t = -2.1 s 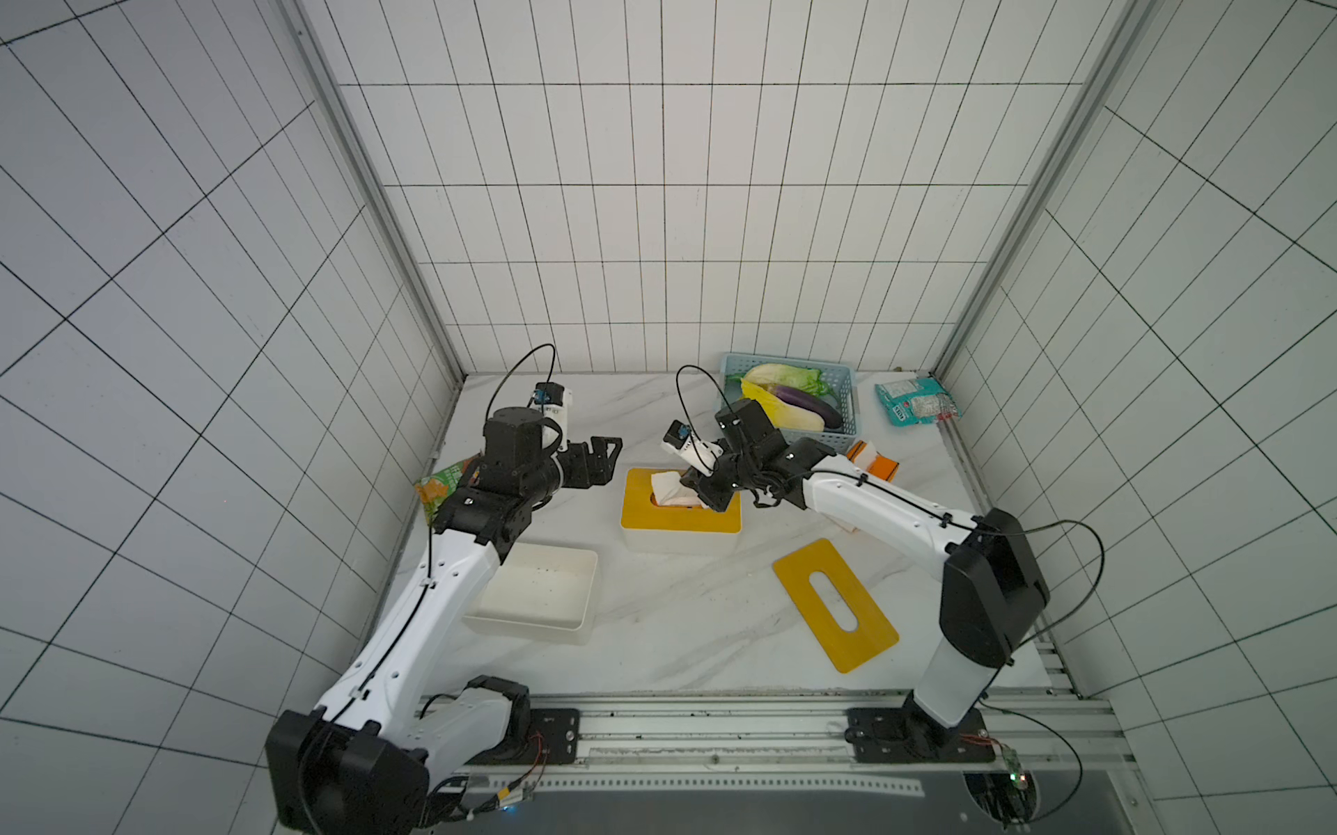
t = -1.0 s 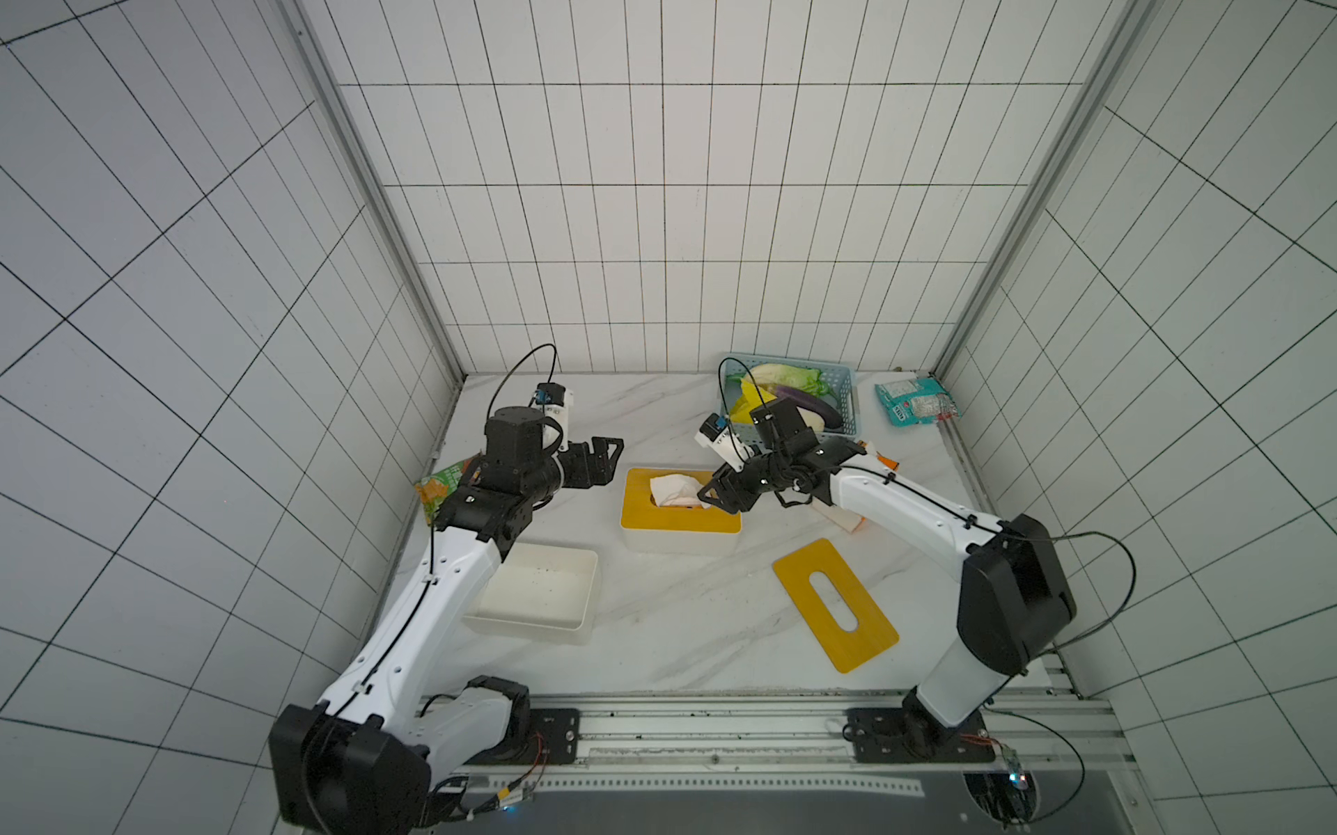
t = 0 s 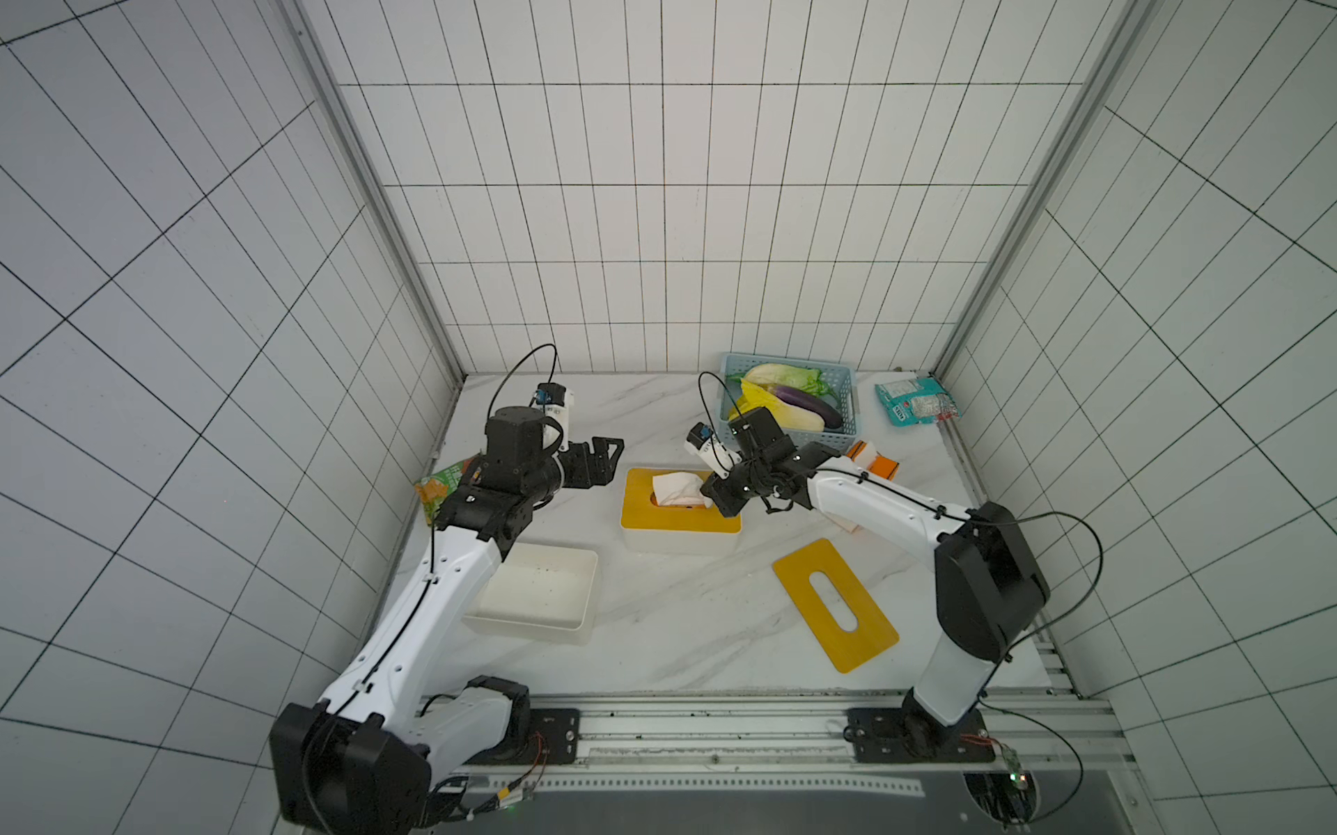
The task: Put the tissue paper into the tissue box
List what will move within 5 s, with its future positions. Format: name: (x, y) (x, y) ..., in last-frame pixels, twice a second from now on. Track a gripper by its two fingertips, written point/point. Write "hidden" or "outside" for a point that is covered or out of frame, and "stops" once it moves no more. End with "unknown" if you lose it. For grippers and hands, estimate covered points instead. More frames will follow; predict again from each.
tissue box with yellow lid: (681, 507) (681, 507) (681, 507) (681, 507) (674, 493) (663, 468) (654, 445) stops
robot's left gripper: (573, 445)/(619, 445) (573, 445)/(619, 445) (573, 446)/(620, 446) (577, 482)/(613, 459) (616, 501)/(645, 473) (616, 473)/(638, 441) (605, 440)/(624, 408) (578, 428)/(608, 399) (518, 432)/(567, 416) (497, 444)/(550, 427) (478, 445)/(533, 425)
robot's right gripper: (701, 492)/(703, 491) (701, 489)/(704, 486) (701, 480)/(721, 454) (725, 548)/(758, 514) (715, 556)/(750, 529) (688, 513)/(723, 492) (673, 469)/(708, 451) (682, 462)/(716, 433) (637, 582)/(641, 523) (581, 569)/(606, 527) (578, 558)/(591, 539)

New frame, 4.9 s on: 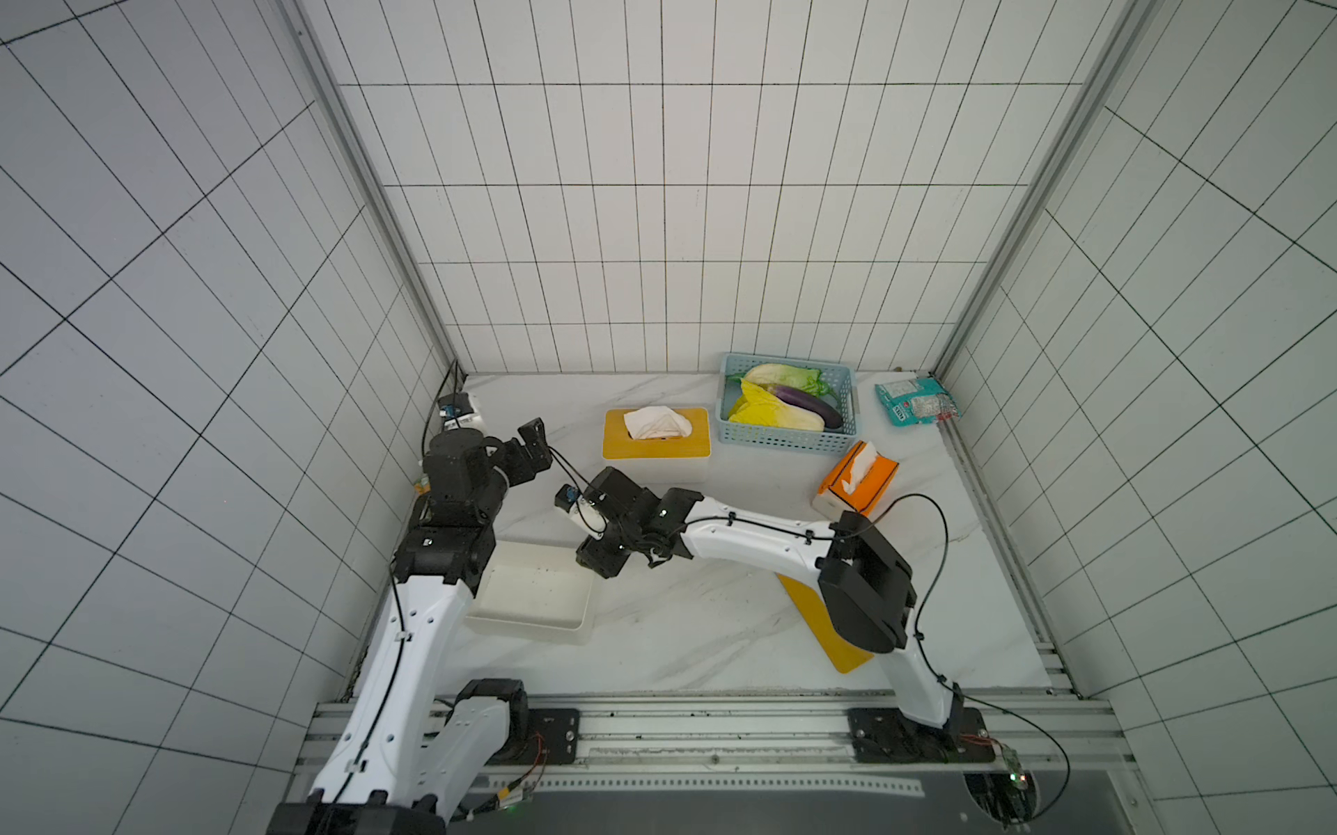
white plastic box base: (531, 591) (533, 589) (597, 552) (667, 551) (684, 537) stops
robot's left gripper: (482, 444)/(537, 425) (470, 446)/(525, 425) (467, 445)/(524, 423) (484, 440)/(538, 423) (495, 439)/(549, 425) (499, 439)/(552, 425) (531, 449)/(581, 440) stops
robot's right gripper: (579, 561)/(596, 537) (582, 551)/(587, 545) (634, 533)/(635, 531) (713, 513)/(713, 510) (724, 492)/(724, 490) (719, 492)/(720, 477) (767, 436)/(813, 417) (849, 462)/(903, 477) (845, 472)/(891, 501) (838, 477)/(881, 508) (825, 474)/(868, 504)

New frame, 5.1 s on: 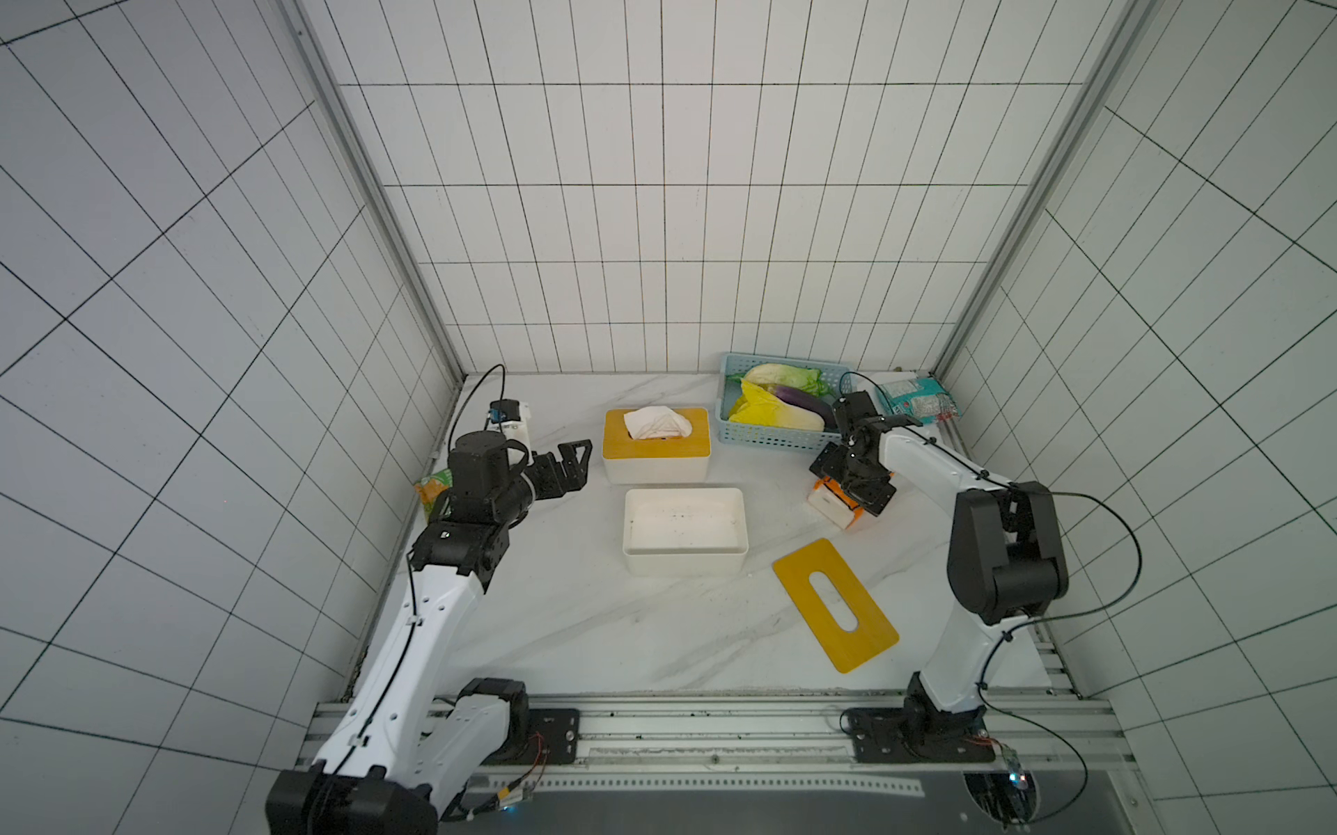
orange tissue pack: (852, 486) (850, 488) (850, 488) (850, 488) (850, 478) (850, 451) (737, 452) (688, 475) (683, 511) (685, 523) (687, 532)
robot's right gripper: (823, 477)/(865, 507) (819, 487)/(861, 515) (817, 488)/(859, 516) (817, 489)/(855, 515) (824, 483)/(859, 508) (824, 452)/(861, 475) (726, 457)/(759, 444) (700, 517)/(708, 479) (703, 538)/(703, 501) (704, 553)/(702, 513) (701, 546)/(703, 497)

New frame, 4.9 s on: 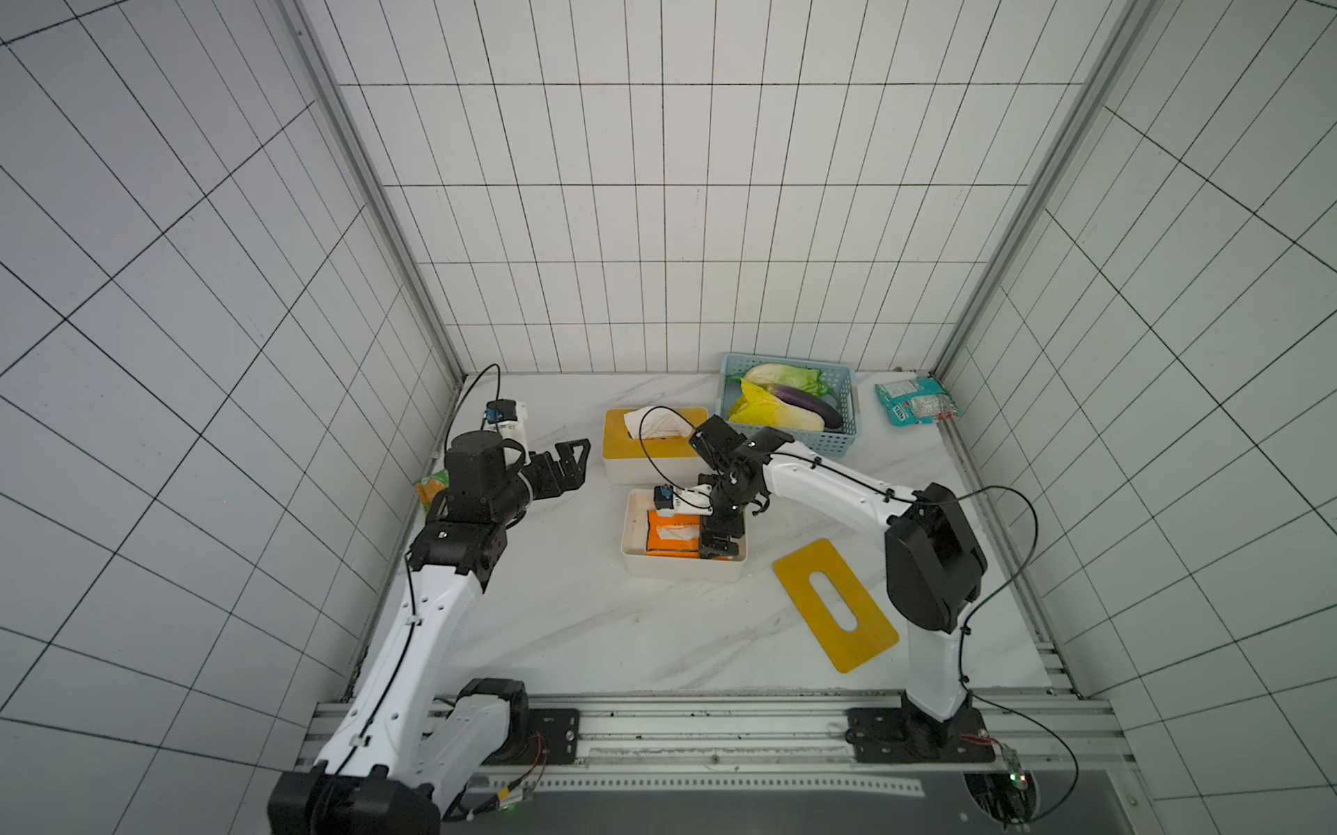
yellow slotted lid: (833, 603) (833, 603) (833, 603) (833, 603) (831, 590) (828, 574) (825, 557) (827, 541) stops
robot's right gripper: (702, 556)/(702, 508) (718, 498)/(747, 453) (781, 568)/(831, 554) (796, 600)/(837, 594) (791, 607)/(825, 601) (789, 598)/(814, 595) (792, 541)/(815, 546) stops

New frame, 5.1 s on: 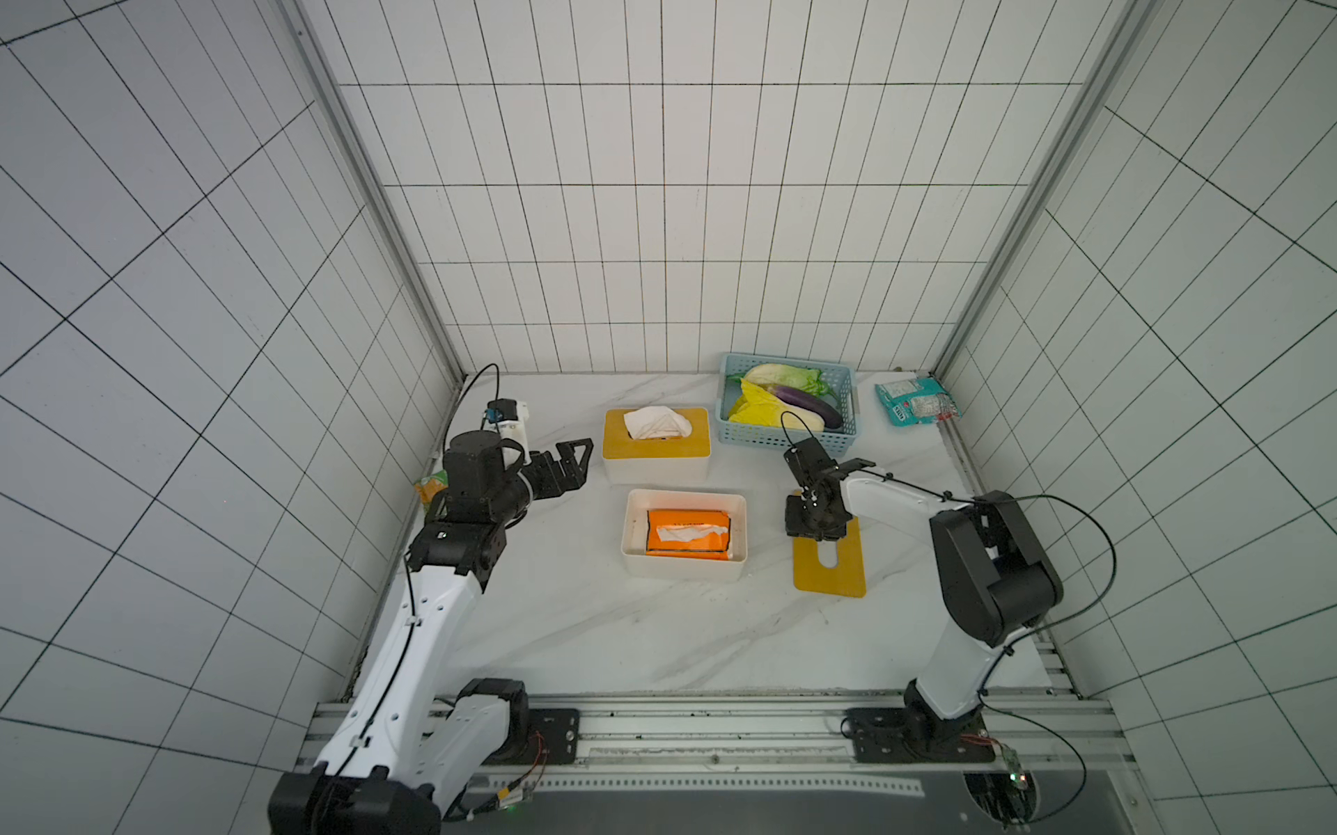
yellow slotted lid: (827, 541) (829, 544) (817, 523) (770, 521) (752, 529) (743, 534) (730, 524) (707, 493) (694, 469) (693, 460) (692, 457)
robot's left gripper: (540, 454)/(587, 445) (540, 454)/(587, 445) (570, 453)/(610, 447) (647, 469)/(671, 454) (681, 488)/(697, 474) (700, 495)/(709, 487) (706, 492)/(707, 491) (677, 472)/(678, 472) (641, 457)/(641, 456) stops
robot's right gripper: (793, 533)/(816, 536) (796, 530)/(819, 533) (783, 509)/(806, 508) (736, 521)/(757, 512) (718, 531)/(739, 519) (711, 539)/(731, 526) (709, 531)/(721, 523) (713, 515)/(737, 502) (755, 490)/(777, 500) (750, 466)/(753, 484) (749, 456)/(747, 469)

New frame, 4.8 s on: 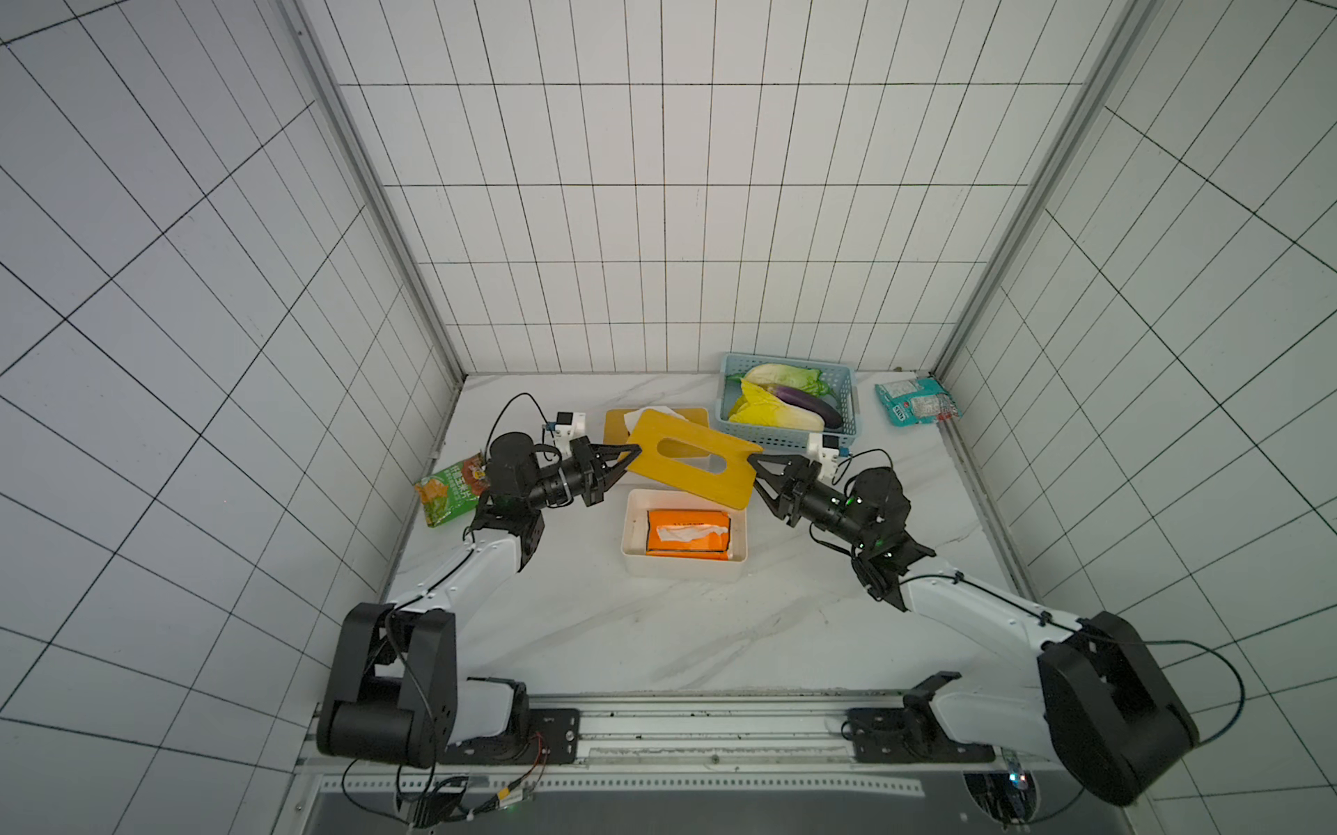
yellow slotted lid: (691, 457) (693, 456) (690, 464) (686, 492) (689, 515) stops
robot's left gripper: (639, 453)/(639, 452) (640, 452)/(640, 451) (639, 463)/(641, 453) (615, 478)/(630, 459) (600, 490)/(627, 469) (610, 500)/(638, 477) (618, 509)/(646, 485) (620, 512)/(649, 488) (623, 515)/(653, 491) (625, 524)/(655, 501) (626, 525)/(657, 502)
robot's right gripper: (750, 456)/(749, 471) (740, 462)/(739, 471) (736, 465)/(736, 468) (729, 486)/(729, 488) (734, 502)/(734, 505) stops

